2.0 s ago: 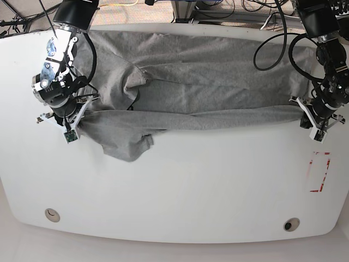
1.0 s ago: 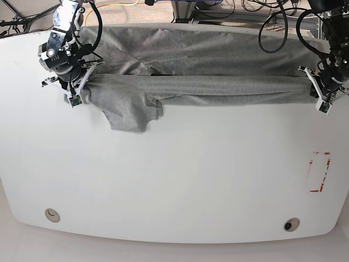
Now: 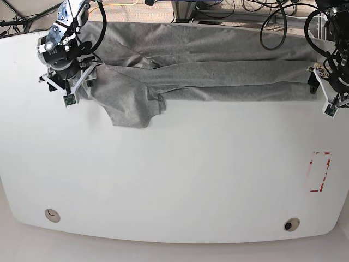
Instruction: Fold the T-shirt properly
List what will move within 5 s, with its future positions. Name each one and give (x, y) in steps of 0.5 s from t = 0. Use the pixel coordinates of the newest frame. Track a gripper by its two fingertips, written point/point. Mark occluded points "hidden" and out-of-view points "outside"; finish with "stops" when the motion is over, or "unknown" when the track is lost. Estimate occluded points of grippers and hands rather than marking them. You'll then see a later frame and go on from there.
grey T-shirt: (188, 65) (188, 65) (187, 73) (181, 87) (181, 87) (181, 87) (181, 87) (181, 87) (181, 87) (184, 85) (185, 84)
robot's left gripper: (332, 109)/(312, 98) (317, 91)/(303, 84) (312, 83)/(302, 79) (304, 100)/(294, 96) (304, 99)/(295, 95) (304, 98)/(295, 94) (304, 98)/(295, 94) (304, 98)/(295, 94) (305, 98)/(295, 94) (306, 98)/(296, 93) (309, 96)/(299, 92)
robot's right gripper: (89, 89)/(70, 93) (93, 86)/(86, 87) (94, 88)/(88, 89) (83, 104)/(77, 105) (89, 127)/(63, 136) (118, 138)/(98, 146) (133, 137)/(114, 144) (124, 141)/(123, 142) (119, 150)/(119, 151) (124, 120)/(124, 120) (118, 96)/(117, 96)

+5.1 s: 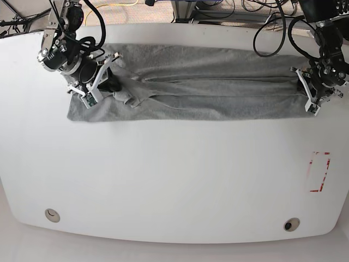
robot's left gripper: (308, 96)/(299, 91) (311, 96)/(301, 91) (311, 96)/(302, 91) (311, 96)/(302, 91) (313, 96)/(303, 91) (315, 106)/(304, 100) (333, 111)/(312, 106) (331, 92)/(312, 91) (324, 90)/(305, 89) (314, 91)/(302, 90) (310, 89)/(308, 88)
robot's right gripper: (118, 91)/(117, 91) (119, 73)/(118, 73) (117, 65)/(113, 68) (88, 73)/(69, 79) (112, 68)/(95, 75) (123, 73)/(122, 74) (124, 80)/(122, 80) stops

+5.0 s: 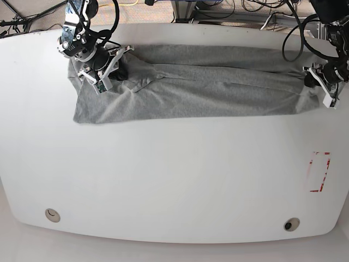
grey T-shirt: (190, 82) (180, 83) (171, 84) (163, 84) stops
robot's left gripper: (310, 89)/(308, 88) (299, 98)/(297, 97) (253, 88)/(251, 86) (224, 102)/(222, 100) (217, 100)/(215, 98) (206, 102)/(194, 85) (222, 124)/(207, 108) (244, 109)/(241, 106) (248, 93)/(247, 92) stops
robot's right gripper: (124, 79)/(122, 79) (124, 79)/(122, 79) (124, 79)/(122, 79) (126, 79)/(124, 79) (127, 79)/(125, 79) (127, 79)/(126, 79) (127, 79)/(125, 79) (113, 104)/(109, 105) (77, 105)/(53, 102) (73, 93)/(57, 87) (90, 92)/(74, 87)

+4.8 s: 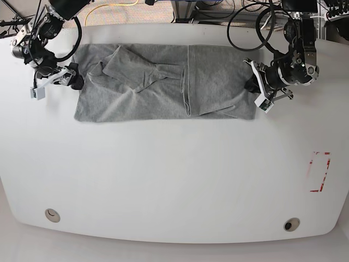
grey T-shirt: (164, 82) (164, 82) (164, 82) (164, 82) (164, 82) (162, 83) (163, 88) (170, 97) (174, 102) stops
robot's left gripper: (248, 93)/(247, 92) (248, 93)/(247, 92) (248, 93)/(247, 92) (248, 93)/(247, 92) (248, 93)/(247, 92) (248, 93)/(246, 92) (233, 96)/(232, 95) (222, 105)/(221, 104) (212, 105)/(211, 104) stops
robot's right gripper: (80, 91)/(64, 86) (99, 93)/(82, 90) (95, 94)/(78, 91) (101, 95)/(84, 92) (103, 96)/(92, 94) (96, 93)/(94, 93) (92, 100)/(90, 100) (136, 107)/(134, 108) (167, 115)/(165, 116) (171, 120)/(169, 121) (181, 124)/(179, 124)

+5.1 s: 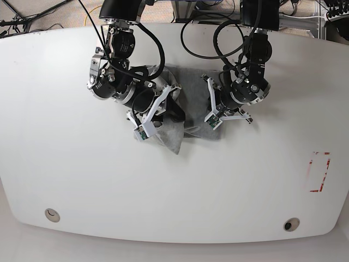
grey T-shirt: (176, 103) (176, 103) (175, 102) (175, 101) (176, 99) (177, 98) (178, 97) (178, 97) (178, 97) (180, 98) (185, 100)
robot's left gripper: (210, 105)/(209, 104) (210, 105)/(209, 104) (209, 105)/(208, 104) (207, 104)/(205, 102) (212, 103)/(206, 98) (248, 123)/(240, 119) (301, 123)/(293, 119) (311, 109)/(303, 107) (310, 105)/(302, 102) (309, 100)/(301, 97) (309, 97)/(301, 95)
robot's right gripper: (181, 122)/(179, 123) (184, 121)/(182, 122) (209, 115)/(189, 127) (182, 122)/(161, 131) (157, 125)/(137, 133) (165, 116)/(144, 127) (184, 114)/(164, 132) (190, 108)/(175, 126) (184, 121)/(182, 123) (194, 131)/(193, 132) (217, 132)/(216, 133)

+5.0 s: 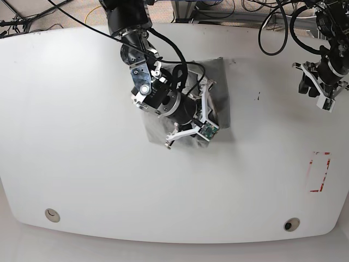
grey T-shirt: (185, 100) (195, 100) (202, 98) (208, 97) (211, 97) stops
robot's left gripper: (309, 97)/(301, 95) (309, 95)/(301, 93) (302, 94)/(294, 91) (301, 93)/(294, 90) (301, 93)/(293, 90) (299, 93)/(291, 90) (295, 93)/(288, 90) (295, 93)/(288, 90) (300, 95)/(292, 91) (296, 96)/(289, 92) (257, 105)/(250, 98)
robot's right gripper: (217, 132)/(216, 133) (233, 119)/(233, 120) (252, 105)/(243, 125) (240, 117)/(226, 136) (229, 106)/(219, 118) (203, 102)/(194, 111) (201, 85)/(193, 95) (220, 67)/(213, 78) (233, 52)/(227, 64) (212, 84)/(203, 95) (184, 127)/(177, 134)

